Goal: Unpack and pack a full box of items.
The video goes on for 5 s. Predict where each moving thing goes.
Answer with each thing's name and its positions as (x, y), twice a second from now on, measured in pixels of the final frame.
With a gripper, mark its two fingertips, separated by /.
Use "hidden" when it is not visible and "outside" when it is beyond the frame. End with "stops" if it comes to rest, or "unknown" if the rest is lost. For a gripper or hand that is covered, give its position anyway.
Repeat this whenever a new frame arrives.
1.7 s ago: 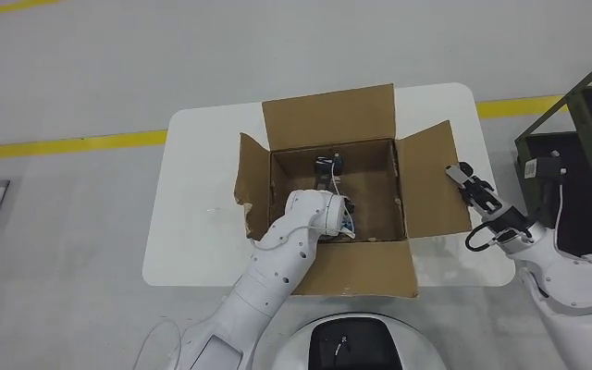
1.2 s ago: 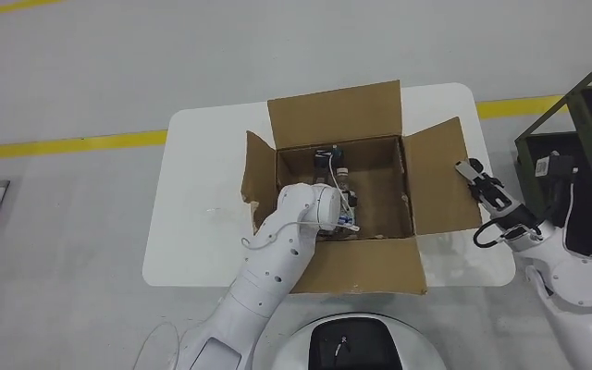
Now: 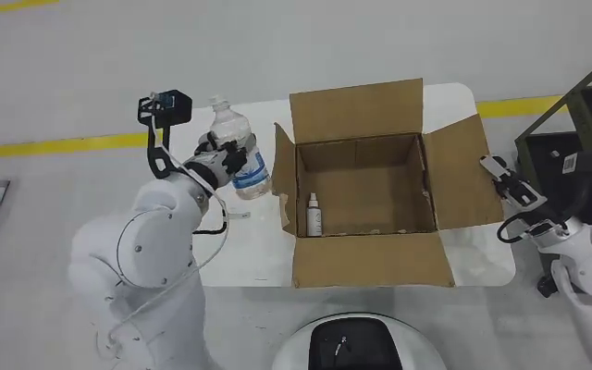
clear bottle with blue label: (240, 152) (240, 171) (240, 189) (239, 206) (232, 211) (227, 210) (216, 200) (224, 209) (237, 225) (242, 228) (243, 228)
robot's left gripper: (221, 143)/(256, 137) (204, 188)/(232, 180) (226, 199)/(254, 194) (226, 200)/(253, 194) (215, 203)/(243, 206) (207, 197)/(233, 202) (202, 191)/(228, 197) (210, 198)/(236, 204) (227, 217)/(251, 221) (217, 213)/(263, 222) (214, 206)/(262, 215)
robot's right gripper: (482, 158)/(480, 163) (516, 132)/(516, 132) (421, 156)/(421, 156) (395, 168)/(395, 167) (366, 187)/(366, 187) (361, 160)/(361, 160) (356, 160)/(357, 160) (356, 160)/(357, 160) (356, 160)/(357, 160) (355, 163)/(356, 163) (342, 210)/(342, 210)

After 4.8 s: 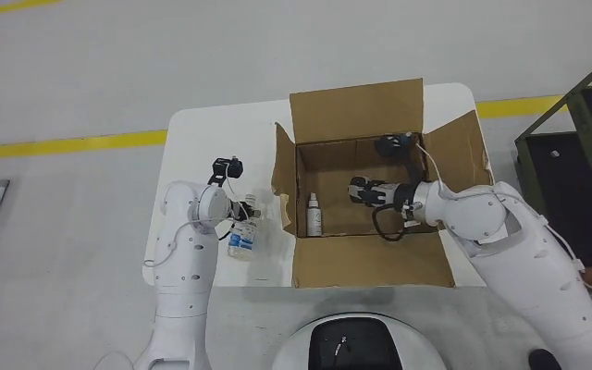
small white spray bottle: (314, 216) (314, 216) (314, 216) (314, 216) (314, 216) (314, 216) (314, 216) (322, 191) (347, 175) (398, 131) (449, 140)
robot's right gripper: (348, 191)/(348, 191) (342, 209)/(342, 209) (328, 207)/(347, 206) (311, 214)/(331, 211) (307, 214)/(327, 213) (306, 217)/(326, 215) (311, 214)/(320, 213) (319, 191)/(328, 188) (344, 176)/(353, 171) (374, 143)/(384, 139) (546, 104)/(557, 100)

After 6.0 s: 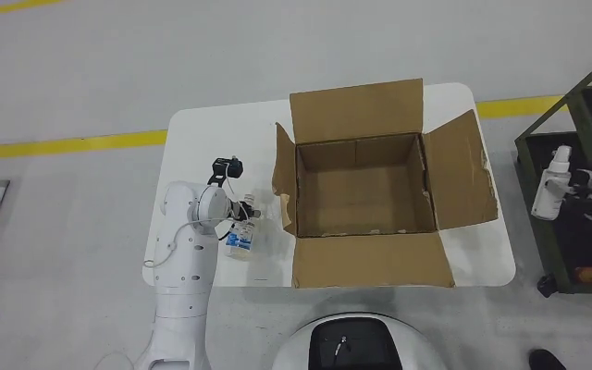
small white spray bottle: (552, 184) (517, 211) (481, 239) (471, 236) stops
robot's left gripper: (214, 206)/(262, 215) (214, 206)/(262, 215) (214, 206)/(262, 215) (214, 206)/(262, 215) (214, 206)/(262, 215) (214, 206)/(262, 215) (214, 206)/(262, 215) (214, 204)/(261, 214) (198, 208)/(248, 221) (208, 223)/(254, 238) (215, 227)/(259, 244)
robot's right gripper: (550, 183)/(564, 181) (520, 208)/(533, 207) (476, 235)/(489, 234) (463, 232)/(475, 232) (456, 231)/(484, 229) (485, 182)/(511, 179) (547, 144)/(547, 143) (559, 125)/(560, 125) (545, 127)/(546, 126) (535, 127)/(536, 127) (530, 130)/(531, 129)

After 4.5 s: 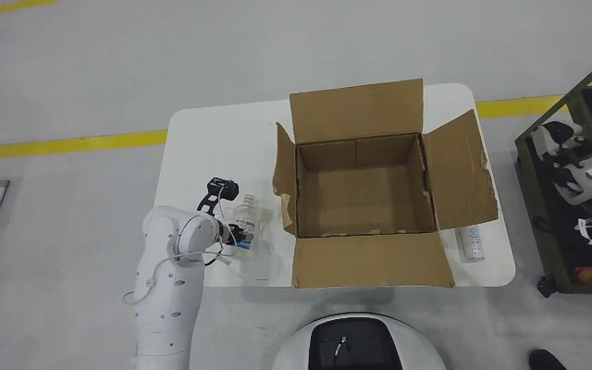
cardboard box: (364, 187) (364, 187) (364, 187) (364, 187) (362, 189) (359, 191) (367, 188) (370, 188) (355, 195) stops
clear bottle with blue label: (242, 228) (243, 228) (240, 222) (236, 215) (233, 196) (229, 178) (199, 177) (186, 173) (240, 157) (251, 154) (251, 154)
robot's left gripper: (208, 223)/(254, 238) (215, 227)/(259, 244) (230, 234)/(250, 242) (223, 223)/(245, 230) (216, 201)/(240, 208) (222, 186)/(245, 194) (200, 185)/(224, 191) (175, 181)/(199, 185) (246, 162)/(268, 179) stops
robot's right gripper: (535, 127)/(536, 127) (530, 130)/(531, 129) (534, 127)/(535, 127) (498, 151)/(536, 146) (466, 165)/(470, 164) (464, 171)/(465, 171) (472, 165)/(473, 165) (474, 164)/(474, 164) (452, 170)/(452, 170) stops

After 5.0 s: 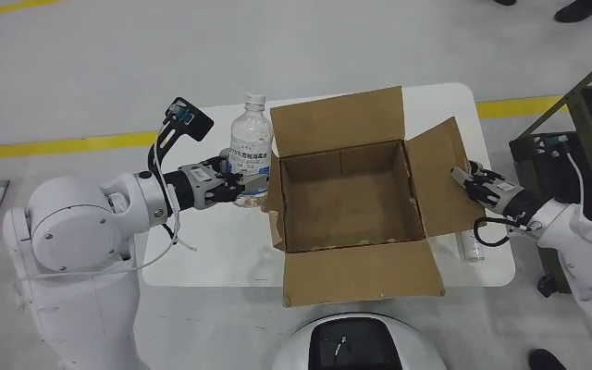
clear bottle with blue label: (251, 154) (251, 154) (251, 154) (286, 197) (376, 201) (351, 213) (344, 214) (342, 213) (341, 213) (339, 212) (332, 207)
robot's left gripper: (246, 161)/(268, 178) (246, 161)/(268, 178) (246, 161)/(268, 178) (245, 161)/(275, 186) (265, 174)/(267, 176) (227, 156)/(271, 203) (215, 168)/(263, 212) (215, 167)/(264, 210) (209, 168)/(260, 208) stops
robot's right gripper: (452, 170)/(452, 170) (452, 170)/(452, 170) (450, 171)/(454, 170) (439, 178)/(477, 170) (439, 178)/(478, 170) (442, 175)/(493, 139) (393, 209)/(437, 164) (379, 214)/(418, 169) (337, 221)/(369, 181) (332, 220)/(350, 198) (322, 200)/(335, 190)

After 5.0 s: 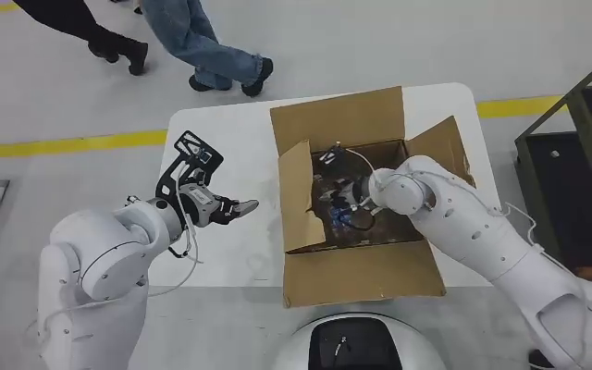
clear bottle with blue label: (333, 207) (321, 203) (315, 200) (310, 198) stops
robot's left gripper: (209, 168)/(260, 208) (209, 168)/(260, 208) (209, 168)/(260, 208) (209, 168)/(260, 208) (209, 168)/(260, 208) (209, 168)/(260, 208) (215, 170)/(265, 210) (270, 174)/(317, 233) (284, 156)/(333, 205) (286, 163)/(325, 198) (299, 181)/(299, 182)
robot's right gripper: (324, 202)/(336, 192) (309, 201)/(323, 195) (305, 201)/(318, 196) (298, 202)/(326, 192) (329, 176)/(370, 155) (485, 133)/(499, 126) (567, 208)/(567, 208) (521, 201)/(523, 200) (509, 204)/(509, 204) (505, 202)/(505, 202) (498, 177)/(505, 174)

